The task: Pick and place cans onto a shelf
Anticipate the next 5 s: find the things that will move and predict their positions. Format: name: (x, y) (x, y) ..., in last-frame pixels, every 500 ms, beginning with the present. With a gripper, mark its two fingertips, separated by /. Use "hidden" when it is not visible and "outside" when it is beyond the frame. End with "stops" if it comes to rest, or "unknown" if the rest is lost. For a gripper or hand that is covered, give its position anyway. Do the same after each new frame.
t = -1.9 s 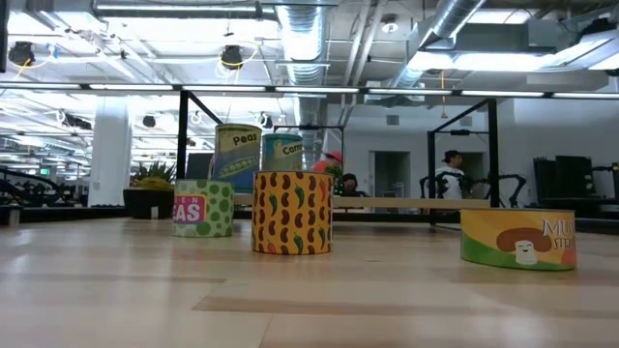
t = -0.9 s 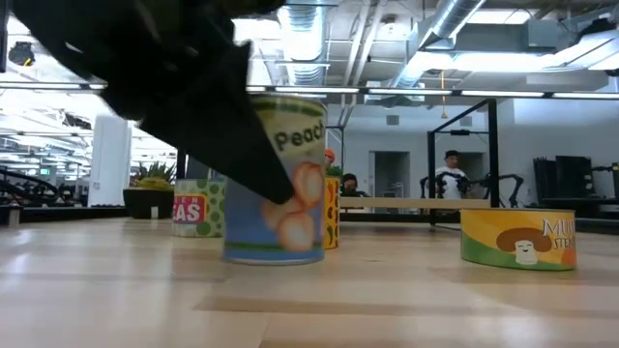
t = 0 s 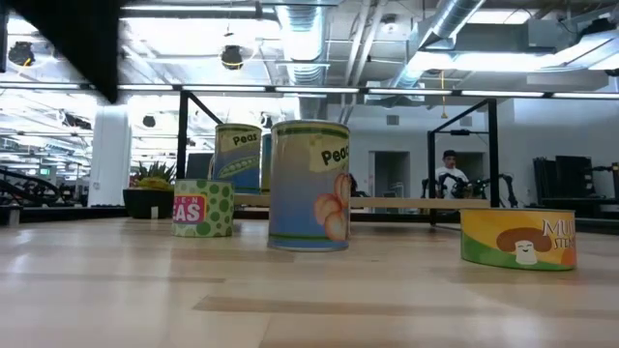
teal and yellow carrots can: (282, 164) (282, 164) (282, 164) (282, 164) (282, 164) (277, 164) (263, 164) (250, 164) stops
robot's left gripper: (110, 104)/(110, 104) outside (49, 163)/(49, 163) (103, 134)/(103, 134) (91, 155)/(91, 155) (91, 164)/(91, 164) stops
robot's right gripper: outside (454, 39)/(450, 39) (365, 91)/(362, 91) (340, 122)/(339, 121) (322, 124)/(322, 126) (310, 162)/(310, 163) (285, 147)/(284, 148) (284, 147)/(285, 148) (296, 139)/(298, 140) (319, 114)/(321, 115) (365, 94)/(366, 96)

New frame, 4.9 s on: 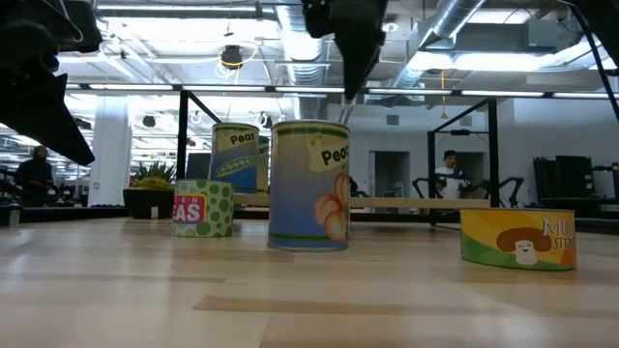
blue peaches can: (309, 186) (309, 186) (309, 186) (309, 186) (309, 186) (309, 186) (309, 186) (309, 186) (313, 153) (311, 72) (304, 95)
robot's right gripper: (348, 98)/(350, 100) (376, 71)/(375, 74) (343, 23)/(340, 30) (318, 68)/(316, 72) (312, 105)/(310, 110) (308, 119)/(305, 126) (313, 141)/(311, 148) (318, 146)/(317, 152) (323, 122)/(323, 122) (308, 45)/(308, 46) (302, 87)/(302, 87)

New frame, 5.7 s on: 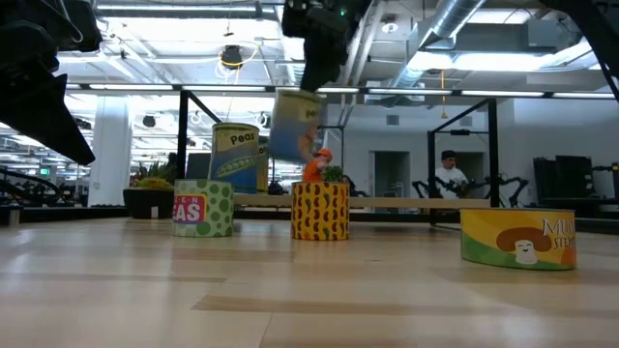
blue peaches can: (294, 127) (299, 151) (302, 158) (302, 159) (300, 159) (297, 159) (294, 159) (288, 159) stops
robot's right gripper: (296, 97)/(296, 98) (298, 122)/(298, 122) (299, 127)/(300, 128) (296, 120)/(296, 122) (344, 122)/(344, 124) (331, 147)/(331, 148) (314, 142)/(315, 144) (335, 146)/(336, 148) (364, 120)/(364, 123) (387, 54)/(383, 61) (442, 5)/(433, 18)

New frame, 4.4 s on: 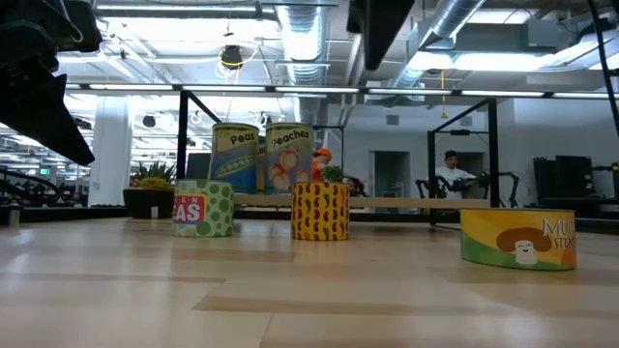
robot's left gripper: (89, 161)/(89, 161) (89, 161)/(89, 161) (89, 161)/(89, 161) (89, 161)/(89, 161) (103, 152)/(103, 152) stops
robot's right gripper: (374, 65)/(371, 71) (438, 13)/(429, 25) (425, 29)/(415, 39) (340, 65)/(335, 69) (285, 105)/(283, 107) (277, 113)/(276, 115) (277, 139)/(276, 140) (278, 145)/(278, 145) (298, 133)/(297, 134) (307, 131)/(306, 133) (316, 158)/(316, 162)

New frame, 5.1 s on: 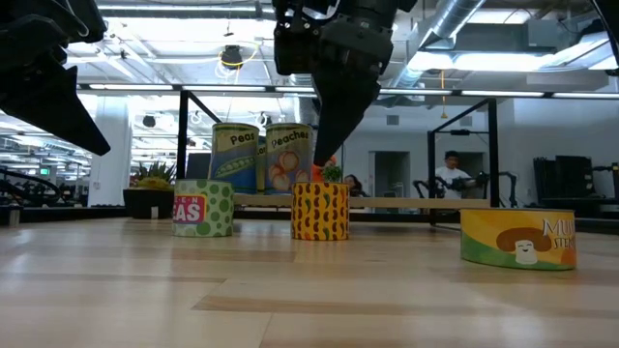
orange bean-patterned can: (320, 211) (320, 211) (320, 211) (320, 211) (320, 211) (320, 211) (321, 211) (324, 211) (353, 186) (386, 145) (382, 143)
robot's right gripper: (315, 157)/(314, 163) (318, 169)/(317, 175) (316, 168)/(316, 173) (315, 170)/(315, 174) (316, 169)/(315, 174) (315, 169)/(315, 173) (328, 199)/(326, 200) (322, 203)/(323, 203) (344, 169)/(344, 169) (385, 123)/(385, 123) (378, 131)/(377, 131)

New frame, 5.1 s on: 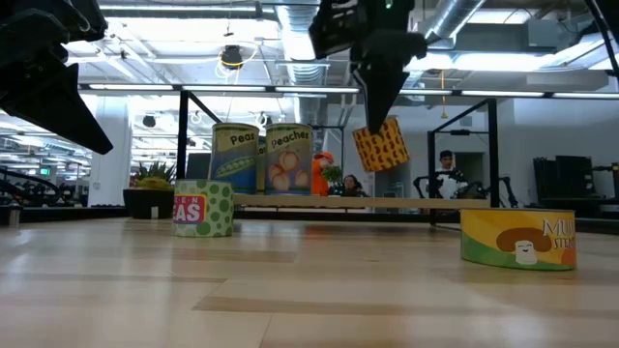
orange bean-patterned can: (380, 145) (375, 163) (367, 172) (363, 174) (365, 179) (365, 179) (365, 179) (365, 179) (363, 179) (352, 179) (342, 179)
robot's right gripper: (376, 133)/(375, 133) (366, 157)/(366, 157) (361, 163)/(360, 163) (354, 163)/(355, 162) (355, 164)/(356, 162) (384, 145)/(383, 142) (437, 152)/(434, 147) (415, 159)/(413, 158) (392, 195)/(390, 191) (362, 180)/(363, 177) (379, 179)/(377, 180)

